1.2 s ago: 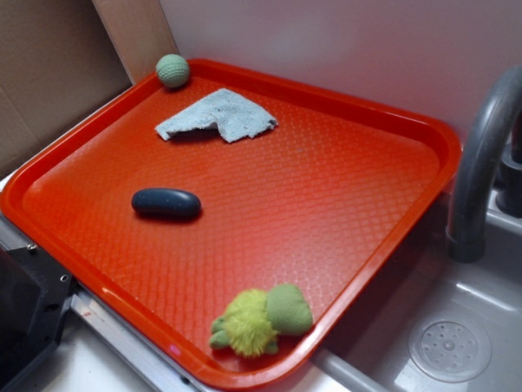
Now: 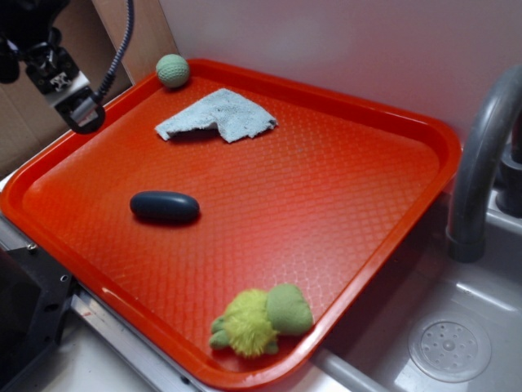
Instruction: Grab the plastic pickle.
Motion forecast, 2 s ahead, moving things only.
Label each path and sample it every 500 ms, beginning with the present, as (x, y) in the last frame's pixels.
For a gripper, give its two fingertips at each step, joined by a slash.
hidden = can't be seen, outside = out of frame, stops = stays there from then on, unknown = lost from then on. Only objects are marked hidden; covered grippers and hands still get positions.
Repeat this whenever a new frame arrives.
dark green plastic pickle: (165, 207) (165, 207) (166, 205) (165, 203) (153, 205)
robot's right gripper: (74, 65)/(103, 105) (127, 100)/(155, 140) (172, 168)/(182, 215) (188, 181)/(197, 221) (162, 176)/(172, 205)

